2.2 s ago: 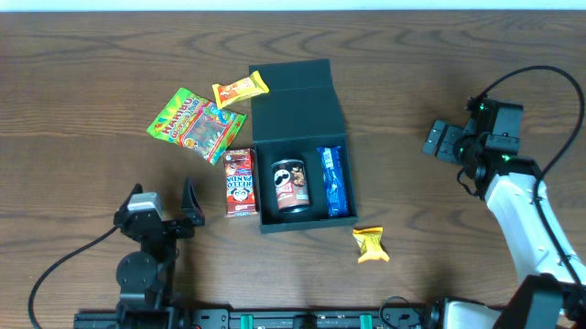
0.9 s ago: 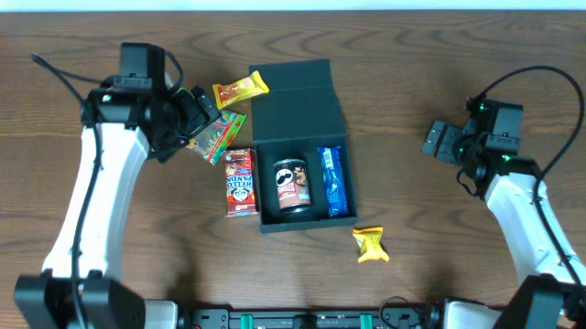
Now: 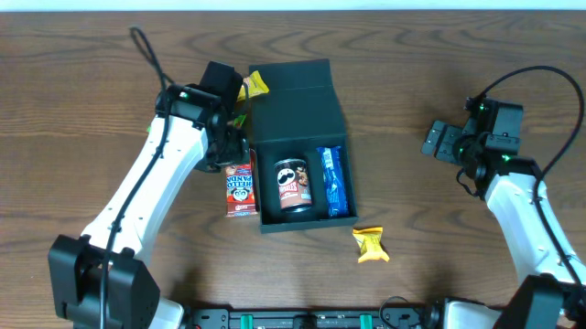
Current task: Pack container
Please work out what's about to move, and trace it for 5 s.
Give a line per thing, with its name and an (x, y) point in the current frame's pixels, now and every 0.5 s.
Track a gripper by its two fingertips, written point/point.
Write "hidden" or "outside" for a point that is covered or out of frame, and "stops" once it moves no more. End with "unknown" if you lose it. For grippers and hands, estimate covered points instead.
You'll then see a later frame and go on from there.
red Hello Panda box: (240, 183) (240, 183) (240, 184) (240, 185) (240, 185) (239, 185) (239, 186) (235, 192) (226, 203) (219, 212) (215, 211)
robot's left gripper: (189, 162)/(235, 159) (218, 183)/(258, 191) (212, 191)/(253, 195) (215, 179)/(255, 182) (217, 181)/(257, 187) (219, 192)/(251, 198) (224, 195)/(248, 198) (227, 180)/(249, 182) (241, 169)/(267, 169) (268, 183)/(295, 184) (197, 195)/(244, 192)

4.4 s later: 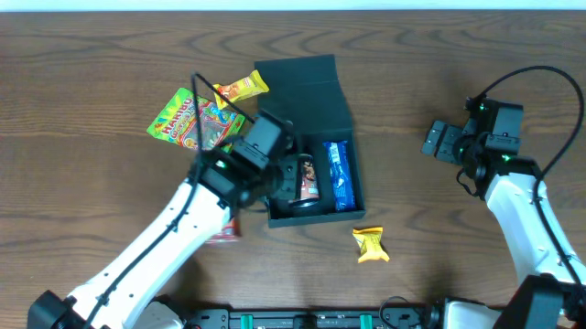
red Hello Panda box: (220, 212) (216, 211) (212, 210) (212, 210) (212, 210) (213, 210) (214, 210) (215, 209) (224, 199) (254, 177) (274, 171)
robot's left gripper: (274, 178)/(300, 180) (200, 198)/(247, 193) (187, 192)/(233, 188) (195, 223)/(237, 218) (195, 213)/(237, 206) (198, 212)/(231, 207) (200, 211)/(227, 206) (203, 210)/(226, 206) (212, 205)/(233, 201) (241, 178)/(262, 176) (268, 171)/(289, 169)

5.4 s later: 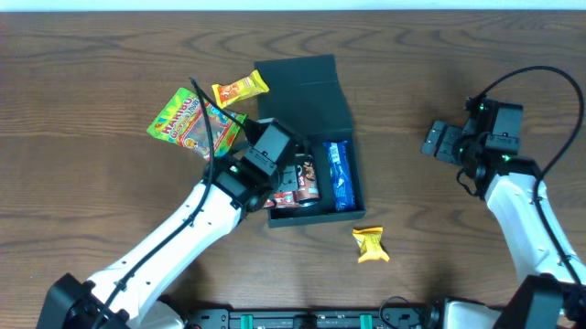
red Hello Panda box: (283, 172) (285, 174) (287, 176) (280, 183) (277, 185) (274, 183) (273, 183) (268, 182) (265, 181) stops
dark green lidded box: (308, 142) (308, 142) (306, 142) (301, 145) (299, 146) (299, 146) (299, 146) (296, 146) stops
blue snack pack: (340, 175) (340, 175) (339, 177) (333, 182) (330, 184) (330, 185) (330, 185) (326, 185) (322, 186) stops
robot's left gripper: (267, 171)/(290, 168) (264, 168)/(287, 164) (270, 174)/(291, 171) (266, 181)/(288, 179) (260, 184)/(286, 182) (278, 163)/(293, 162) (322, 175)/(323, 175) (315, 185)/(316, 186) (305, 170)/(306, 171) (296, 142)/(297, 142) (291, 138)/(292, 138)

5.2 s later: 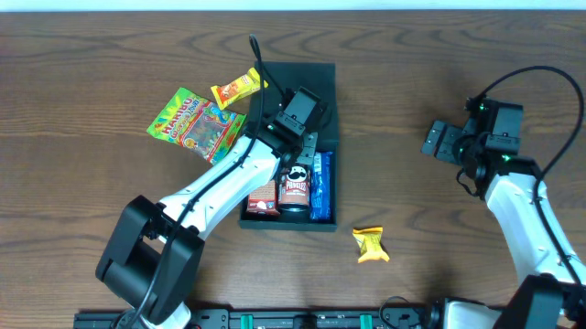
small Pringles can: (295, 186) (295, 191) (296, 195) stops
robot's left gripper: (295, 142)/(295, 142) (292, 157)/(293, 157) (290, 163)/(290, 163) (284, 170)/(285, 170) (277, 148)/(278, 149) (230, 154)/(231, 154) (160, 192)/(206, 177) (136, 206)/(191, 186) stops
robot's right gripper: (430, 131)/(472, 144) (430, 131)/(472, 144) (430, 131)/(472, 144) (430, 131)/(472, 144) (430, 131)/(472, 144) (430, 131)/(472, 144) (434, 115)/(477, 127) (416, 125)/(457, 133) (405, 169)/(451, 168) (408, 224)/(456, 223) (395, 217)/(440, 219)

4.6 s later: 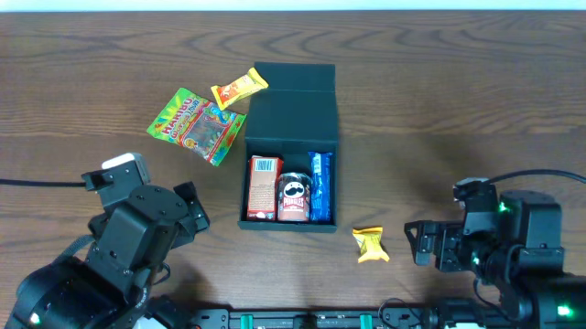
small yellow snack packet: (370, 245) hidden hidden hidden (370, 245) (370, 245) (369, 233) (362, 198) (357, 171) hidden (311, 165)
robot's right gripper: (406, 225)/(455, 224) (385, 212)/(429, 212) (356, 241)/(402, 241) (350, 247)/(393, 254) (351, 244)/(386, 250) (359, 242)/(381, 245) (365, 240)/(379, 242) (363, 215)/(378, 216) (347, 160)/(361, 156) (324, 159)/(334, 150) (308, 163)/(317, 151)

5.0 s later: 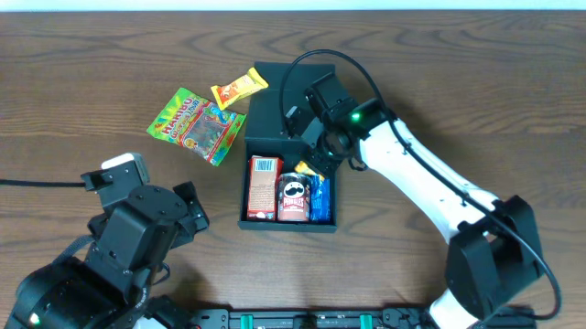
small yellow snack packet: (311, 165) (295, 160) stops
robot's right gripper: (308, 163)/(317, 151) (304, 164)/(313, 147) (310, 157)/(325, 138) (290, 162)/(312, 152) (296, 155)/(320, 155) (292, 153)/(317, 160) (291, 143)/(313, 152) (291, 152)/(304, 158) (296, 153)/(298, 154) (297, 151)/(299, 152) (294, 144)/(294, 144)

